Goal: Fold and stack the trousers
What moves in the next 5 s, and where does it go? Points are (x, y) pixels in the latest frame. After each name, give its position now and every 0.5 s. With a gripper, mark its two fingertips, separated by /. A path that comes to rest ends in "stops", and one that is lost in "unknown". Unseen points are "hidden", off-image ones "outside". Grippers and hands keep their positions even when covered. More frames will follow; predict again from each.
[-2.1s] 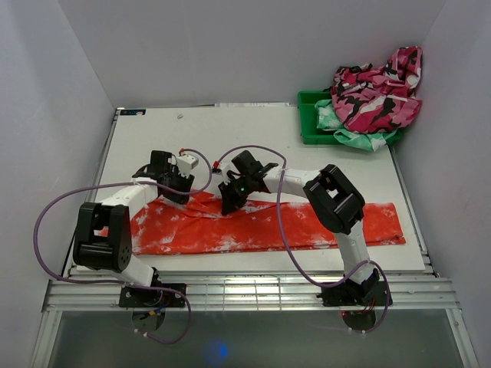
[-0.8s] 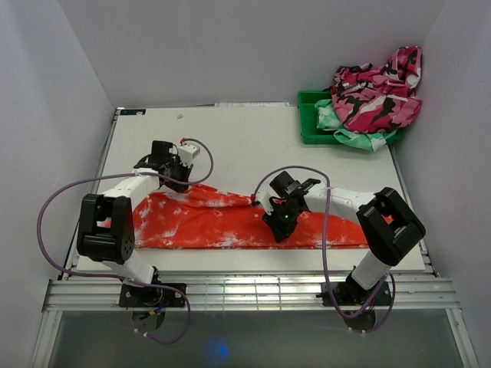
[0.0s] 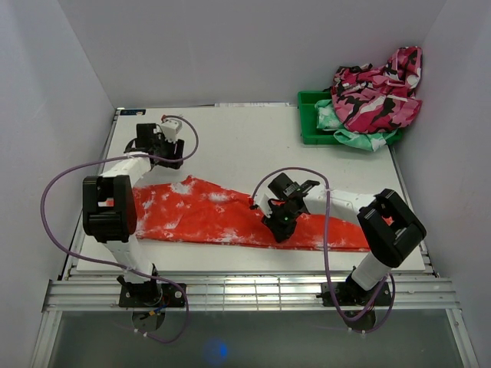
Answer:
red and white tie-dye trousers: (236, 219) (238, 219) (238, 216) (234, 210) (235, 208) (236, 209) (236, 209) (236, 209) (241, 211) (230, 209) (222, 209)
robot's left gripper: (168, 158)/(182, 162) (154, 191)/(165, 193) (143, 204)/(151, 201) (124, 196)/(138, 194) (132, 199)/(145, 199) (132, 201)/(146, 201) (131, 201)/(145, 200) (130, 200)/(145, 199) (132, 198)/(147, 198) (140, 211)/(158, 212) (141, 213)/(159, 213)
robot's right gripper: (279, 242)/(280, 239) (280, 224)/(283, 218) (293, 212)/(298, 209) (339, 190)/(348, 187) (357, 213)/(360, 214) (379, 210)/(394, 211) (386, 219)/(399, 221) (385, 218)/(386, 218) (400, 209)/(400, 209) (322, 178)/(323, 178) (275, 174)/(275, 174)

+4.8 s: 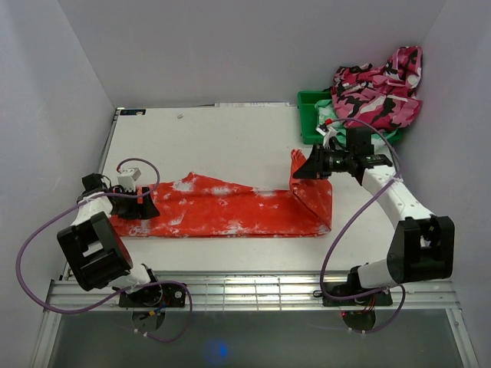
red and white tie-dye trousers: (226, 209) (215, 209) (208, 208) stops
robot's left gripper: (141, 212)/(159, 213) (141, 213)/(159, 211) (141, 212)/(158, 210) (140, 210)/(158, 208) (140, 210)/(157, 209) (140, 207)/(158, 208) (182, 181)/(195, 189) (200, 197)/(212, 198) (208, 208)/(212, 208) (208, 207)/(208, 207) (206, 216)/(206, 216)
robot's right gripper: (293, 175)/(293, 175) (247, 184)/(247, 184) (226, 201)/(226, 201) (219, 206)/(219, 206) (216, 205)/(216, 205) (205, 208)/(214, 207) (263, 170)/(269, 166) (287, 199)/(296, 199) (288, 200)/(297, 200) (288, 193)/(298, 192) (281, 206)/(286, 206)

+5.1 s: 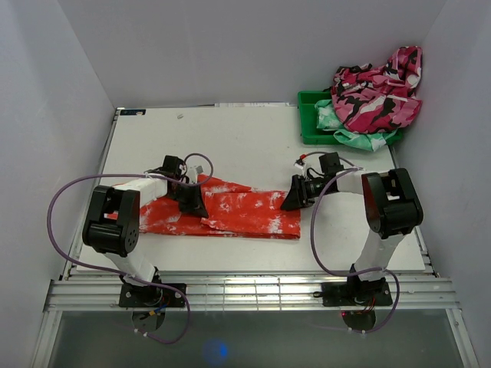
red and white tie-dye trousers: (205, 208) (205, 208) (204, 208) (203, 208) (202, 208) (200, 207) (233, 203) (258, 196) (255, 195) (261, 201) (254, 204)
robot's left gripper: (206, 216)/(206, 216) (210, 193)/(218, 193) (219, 224)/(224, 220) (207, 198)/(219, 196) (133, 184)/(146, 175) (110, 200)/(123, 189) (112, 201)/(124, 195) (159, 203)/(169, 198) (189, 204)/(189, 204) (209, 208)/(209, 208) (212, 208)/(212, 208)
robot's right gripper: (280, 208)/(285, 209) (278, 199)/(282, 198) (273, 228)/(276, 230) (289, 209)/(296, 209) (296, 214)/(304, 216) (286, 215)/(288, 216) (328, 201)/(328, 201) (348, 178)/(348, 178) (305, 160)/(305, 160) (252, 177)/(252, 177) (221, 189)/(221, 189)

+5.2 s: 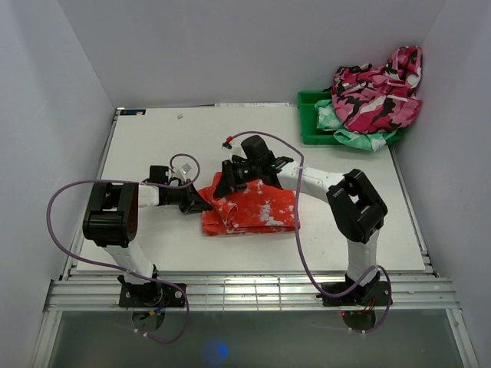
red and white tie-dye trousers: (251, 205) (250, 205) (249, 205) (249, 205) (249, 205) (248, 205) (248, 205) (247, 203) (244, 195) stops
robot's left gripper: (212, 208)/(212, 208) (211, 208)/(211, 208) (211, 208)/(211, 208) (186, 205)/(197, 197) (203, 186)/(209, 187) (213, 223)/(216, 221) (204, 204)/(206, 201) (213, 195)/(216, 192) (203, 178)/(207, 173) (208, 218)/(212, 212) (203, 210)/(210, 205)
robot's right gripper: (214, 196)/(214, 196) (207, 202)/(208, 202) (203, 206)/(203, 206) (197, 193)/(206, 188) (270, 180)/(275, 176) (270, 213)/(274, 214) (267, 194)/(272, 194) (263, 184)/(268, 185) (263, 165)/(270, 167) (268, 196)/(275, 198) (269, 194)/(276, 196)

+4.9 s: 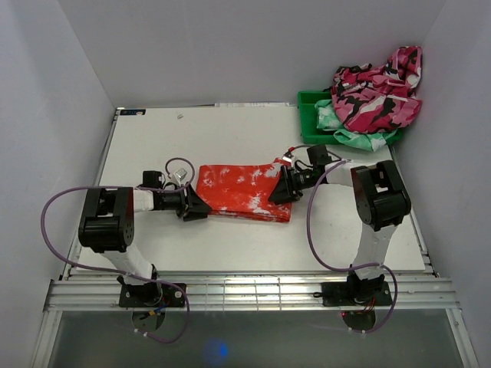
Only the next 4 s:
red and white tie-dye trousers: (244, 191) (244, 191) (244, 189) (245, 180) (192, 143) (161, 130) (157, 127) (154, 124) (152, 123)
robot's left gripper: (207, 214)/(212, 209) (206, 163)/(226, 171) (221, 189)/(244, 194) (223, 188)/(242, 188) (167, 156)/(184, 150) (141, 144)/(158, 138) (131, 135)/(149, 129) (130, 121)/(150, 117) (146, 83)/(171, 87)
robot's right gripper: (268, 199)/(274, 202) (300, 165)/(315, 158) (334, 190)/(356, 184) (346, 184)/(369, 177) (358, 176)/(382, 170) (361, 170)/(384, 165) (363, 162)/(387, 158) (364, 159)/(388, 154) (356, 151)/(378, 146)

